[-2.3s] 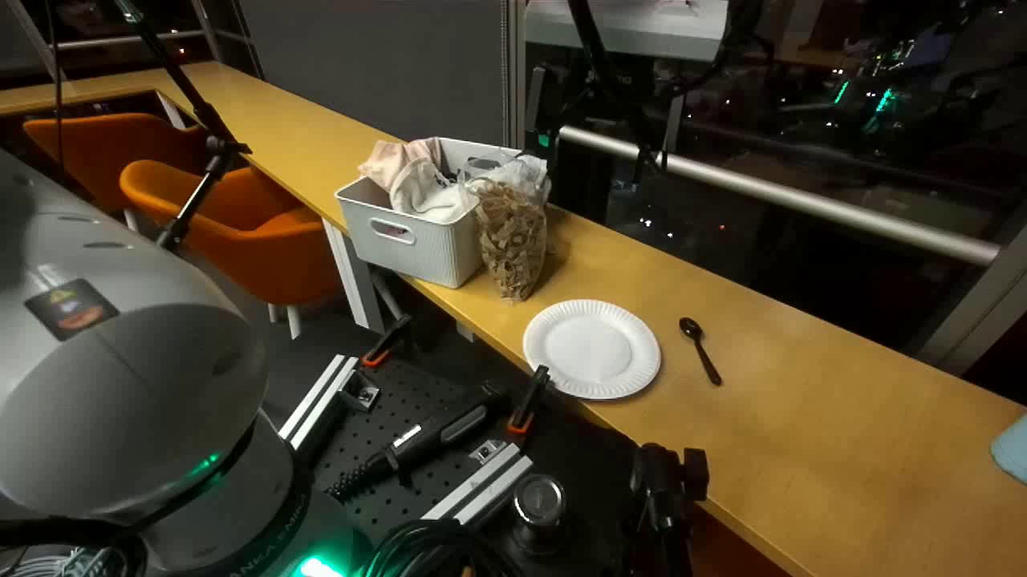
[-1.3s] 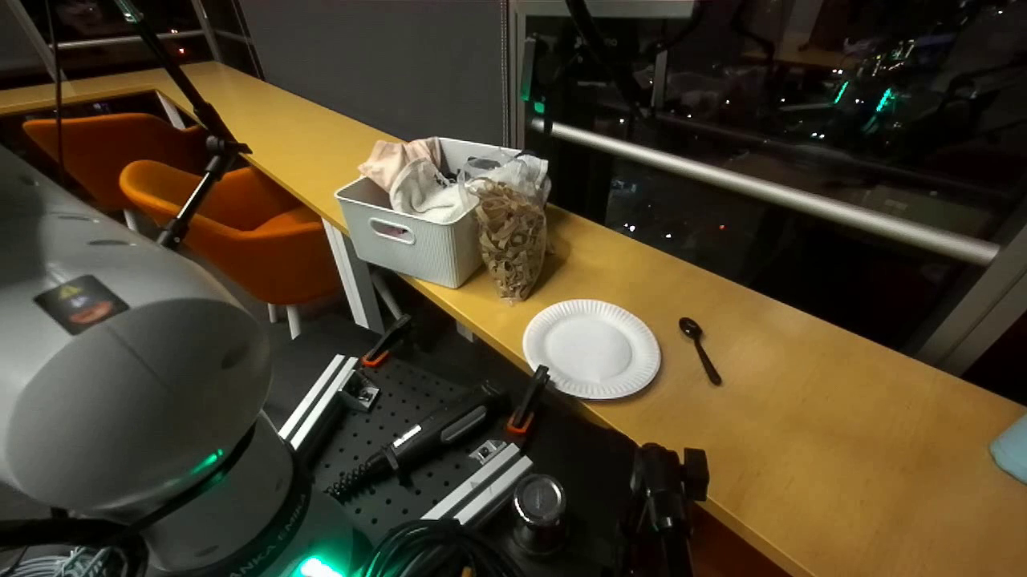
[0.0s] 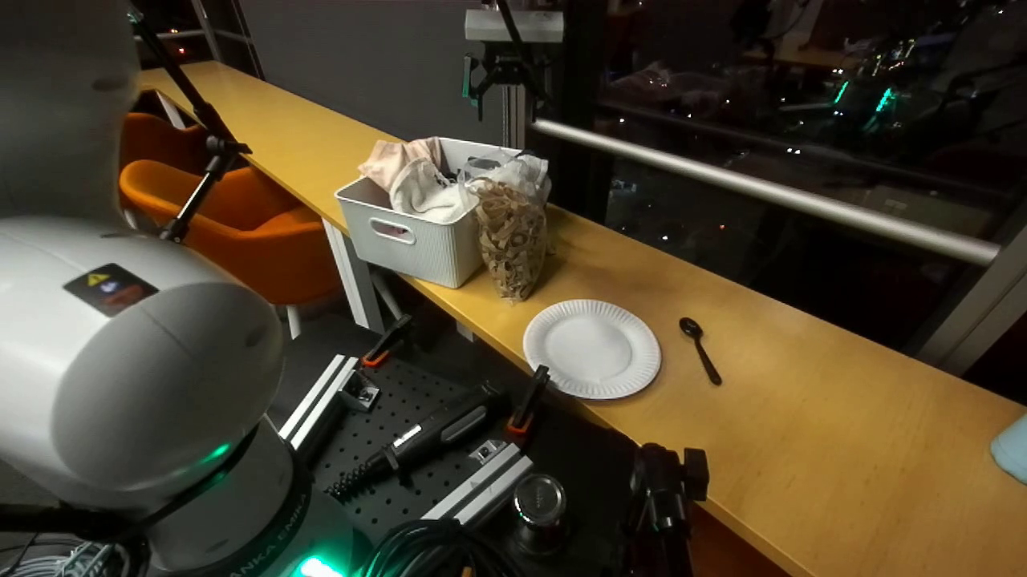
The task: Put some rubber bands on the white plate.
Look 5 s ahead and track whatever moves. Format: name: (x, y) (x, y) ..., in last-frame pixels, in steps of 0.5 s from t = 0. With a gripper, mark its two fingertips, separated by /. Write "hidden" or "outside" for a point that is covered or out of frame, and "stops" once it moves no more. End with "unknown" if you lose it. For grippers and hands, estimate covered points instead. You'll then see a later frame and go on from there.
gripper: (533, 120)/(485, 119) (496, 161)/(447, 163) (516, 143)/(469, 150) (505, 132)/(463, 139) (498, 161)/(483, 163) (501, 186)/(500, 186) (515, 200)/(496, 202) (530, 191)/(487, 197) (522, 200)/(478, 206) (534, 216)/(488, 220) (534, 207)/(489, 213)

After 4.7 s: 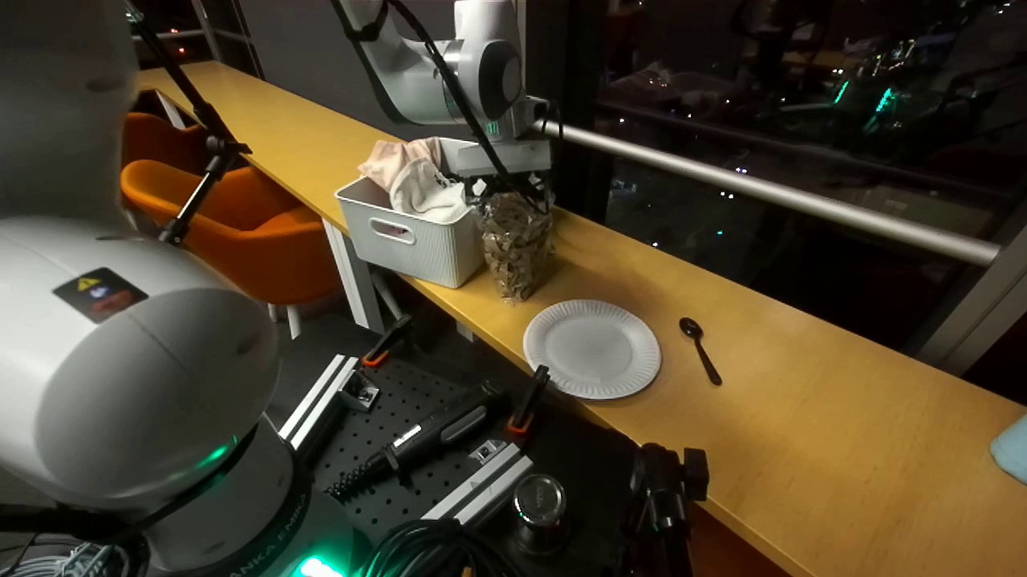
clear plastic bag of rubber bands: (515, 234) (515, 234) (515, 237) (515, 239) (516, 235) (518, 233) (518, 231) (524, 237) (543, 253) stops
clump of tan rubber bands: (512, 221) (512, 223) (514, 227) (515, 229) (515, 222) (515, 210) (515, 200) (523, 197) (550, 222) (555, 214) (549, 197)
gripper: (536, 216)/(490, 221) (531, 210)/(488, 216) (536, 221)/(496, 225) (520, 229)/(504, 231) (518, 221)/(512, 221) (523, 203)/(517, 204) (523, 192)/(517, 193) (529, 187)/(523, 188) (550, 218)/(543, 218) (559, 215)/(552, 215) (552, 176)/(545, 176)

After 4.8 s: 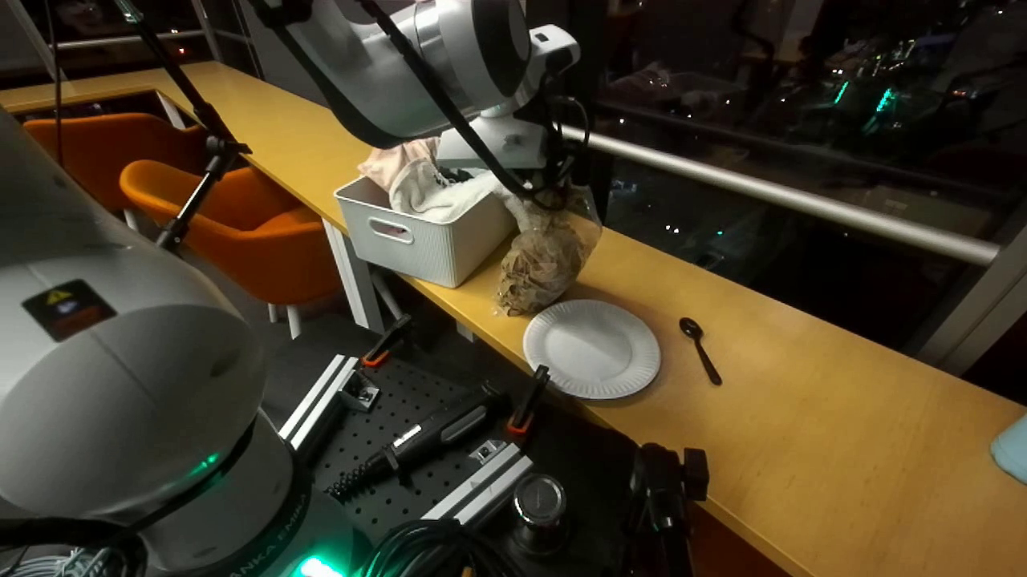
clear plastic bag of rubber bands: (546, 252) (535, 245) (527, 239) stops
clump of tan rubber bands: (558, 210) (535, 178) (515, 150) (520, 142) (540, 145) (562, 194) (574, 232) (585, 270) (583, 309) (578, 342) (579, 344)
gripper: (558, 194)/(551, 194) (532, 157)/(526, 156) (516, 135)/(510, 135) (526, 130)/(520, 130) (553, 128)/(546, 129) (567, 212)/(560, 211) (581, 258)/(574, 256) (591, 274)/(585, 271) (591, 290)/(581, 287) (601, 305)/(568, 290) (607, 307)/(562, 286)

